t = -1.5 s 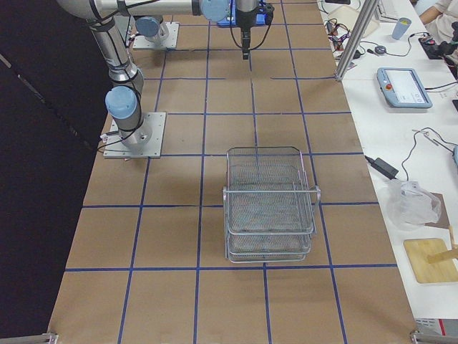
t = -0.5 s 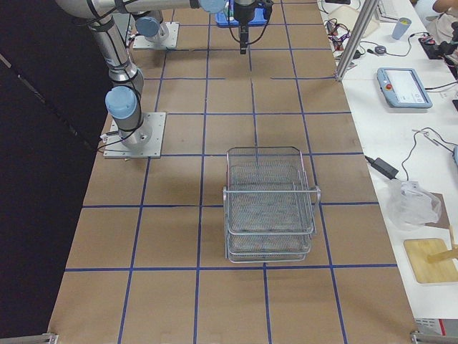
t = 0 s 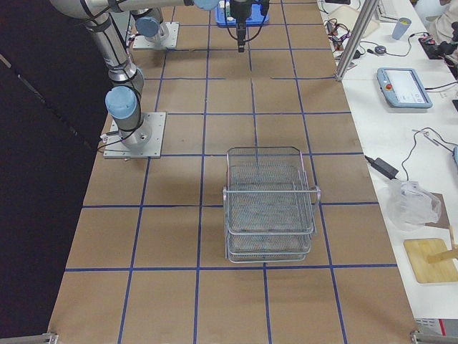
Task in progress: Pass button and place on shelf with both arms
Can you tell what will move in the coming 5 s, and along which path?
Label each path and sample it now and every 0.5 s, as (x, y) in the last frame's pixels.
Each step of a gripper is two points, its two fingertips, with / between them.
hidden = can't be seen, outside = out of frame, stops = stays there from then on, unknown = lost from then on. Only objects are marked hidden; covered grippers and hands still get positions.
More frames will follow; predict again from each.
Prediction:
robot's left gripper: outside outside outside outside outside outside outside (246, 4)/(259, 1) (245, 9)/(258, 6) (245, 12)/(258, 10) (244, 14)/(257, 12)

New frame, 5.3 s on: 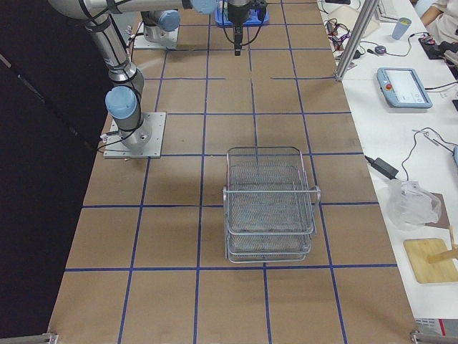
robot's left gripper: (244, 15)/(256, 13) (246, 16)/(252, 16) (248, 12)/(253, 11) (256, 6)/(262, 5) (259, 12)/(266, 12) (251, 20)/(259, 20) (246, 26)/(254, 26) (243, 28)/(252, 27) (242, 26)/(250, 26) (240, 25)/(249, 25) (237, 24)/(246, 24)
robot's right gripper: (237, 42)/(237, 55) (237, 42)/(237, 55) (237, 41)/(237, 55) (237, 40)/(238, 54) (232, 34)/(241, 48) (230, 35)/(249, 43) (233, 42)/(253, 43) (231, 38)/(252, 39) (230, 34)/(251, 33) (230, 27)/(250, 28) (230, 26)/(250, 27)

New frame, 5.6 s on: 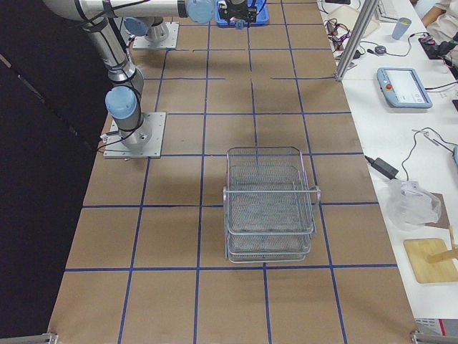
red push button with blue base: (239, 22) (238, 21) (238, 23) (242, 42) (246, 61) (243, 113) (245, 145) (251, 160) (253, 165) stops
robot's left gripper: (237, 24)/(246, 24) (237, 23)/(246, 23) (236, 22)/(247, 21) (234, 17)/(254, 15) (245, 6)/(263, 4) outside outside outside outside outside outside
robot's right gripper: (231, 25)/(248, 27) (235, 25)/(244, 26) (235, 25)/(244, 26) (236, 31)/(245, 32) (241, 65)/(251, 66) (235, 122)/(245, 122) (241, 161)/(252, 162) (240, 168)/(255, 169) (235, 135)/(259, 140) (237, 67)/(257, 76) (243, 51)/(260, 61)

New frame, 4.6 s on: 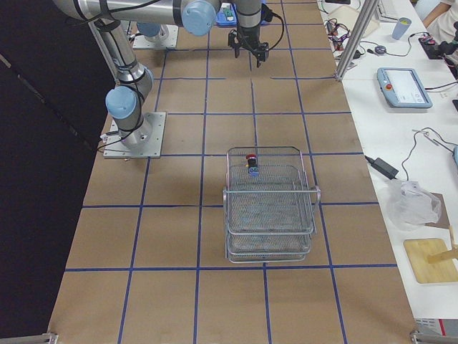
robot's right gripper: (238, 58)/(258, 67) (244, 50)/(261, 61) (247, 44)/(260, 57) (247, 43)/(258, 56) (248, 43)/(257, 57) (245, 48)/(247, 62) (240, 41)/(239, 56) stops

